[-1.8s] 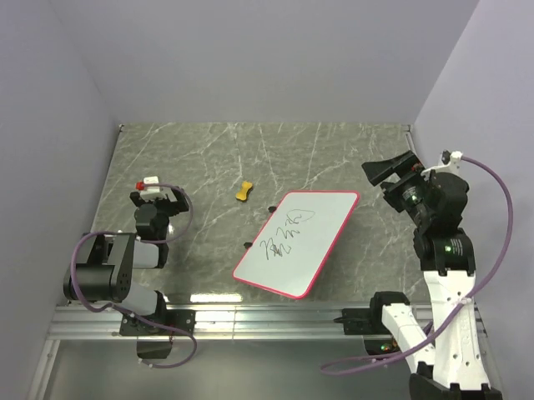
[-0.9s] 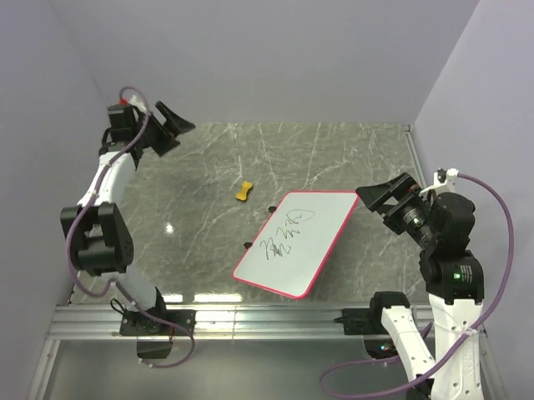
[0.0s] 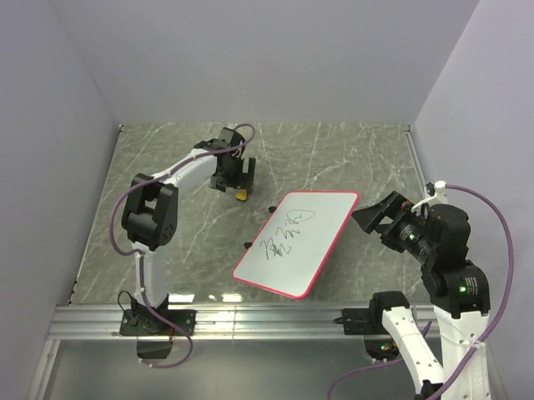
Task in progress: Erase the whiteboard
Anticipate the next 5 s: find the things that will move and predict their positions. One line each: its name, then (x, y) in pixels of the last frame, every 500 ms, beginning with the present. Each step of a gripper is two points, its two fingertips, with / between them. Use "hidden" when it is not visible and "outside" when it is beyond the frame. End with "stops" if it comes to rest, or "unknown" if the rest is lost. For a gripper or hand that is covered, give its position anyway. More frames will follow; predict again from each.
yellow bone-shaped eraser: (244, 191) (244, 191) (240, 195) (246, 188) (264, 204) (278, 222) (279, 221) (263, 219) (266, 211) (283, 198) (275, 197)
red-framed whiteboard: (296, 242) (296, 242) (296, 242) (296, 242) (293, 238) (287, 231) (280, 224) (279, 221) stops
robot's left gripper: (226, 190)/(251, 191) (234, 190)/(254, 192) (242, 193)/(243, 193) (246, 175)/(247, 175) (270, 208)/(271, 208) (281, 215)/(282, 215) (284, 214)/(285, 214) (261, 214)/(262, 214) (257, 214)/(258, 214) (294, 190)/(294, 190) (263, 197)/(264, 197)
robot's right gripper: (354, 212)/(376, 226) (359, 221)/(380, 236) (347, 220)/(366, 233) (329, 215)/(345, 228) (319, 230)/(322, 233) (307, 211)/(308, 211) (298, 206)/(299, 207) (296, 202)/(297, 203) stops

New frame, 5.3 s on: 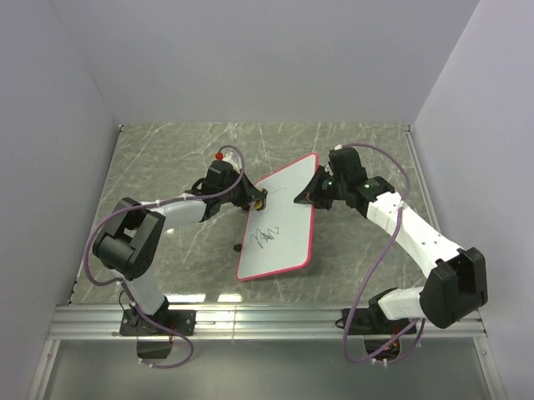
yellow bone-shaped eraser: (260, 200) (256, 203) (275, 193) (290, 189) (277, 228) (272, 235) (262, 240) (240, 240) (244, 238) (256, 225) (247, 227)
robot's left gripper: (263, 197)/(264, 197) (259, 201)/(259, 201) (267, 194)/(267, 194) (304, 181)/(305, 181) (279, 227)/(280, 227) (276, 235)/(277, 235) (267, 232)/(267, 232) (241, 237)/(242, 236) (245, 234)/(246, 234) (259, 222)/(260, 221) (249, 223)/(250, 223)

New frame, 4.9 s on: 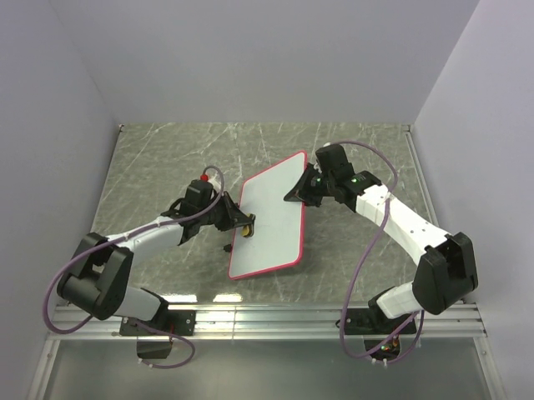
yellow bone-shaped eraser: (248, 227) (244, 229) (258, 228) (262, 227) (250, 226) (234, 237) (236, 236) (246, 231) (241, 233) (230, 230) (210, 215)
robot's left gripper: (250, 223)/(250, 222) (246, 225)/(247, 224) (258, 223)/(259, 223) (265, 222)/(266, 222) (252, 221)/(252, 220) (236, 233)/(236, 233) (234, 234)/(235, 234) (248, 224)/(249, 224) (244, 233)/(245, 233) (230, 231)/(231, 231) (217, 195)/(218, 194)

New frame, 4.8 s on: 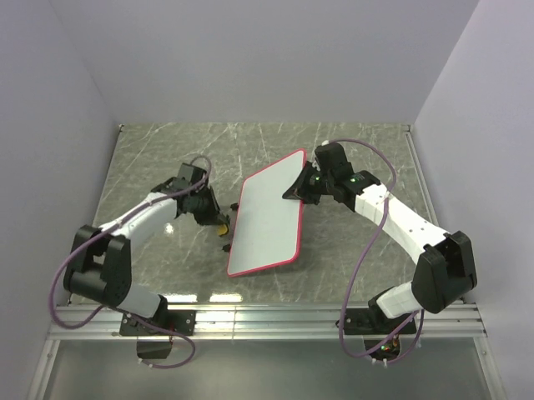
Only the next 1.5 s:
yellow bone-shaped eraser: (224, 226) (200, 210) (199, 223) (207, 219)
robot's left gripper: (224, 221)/(225, 220) (194, 212)/(195, 212) (175, 229)/(199, 217) (173, 231)/(199, 219)
robot's right gripper: (285, 196)/(286, 197) (281, 198)/(302, 209) (294, 198)/(319, 207) (318, 197)/(343, 205)

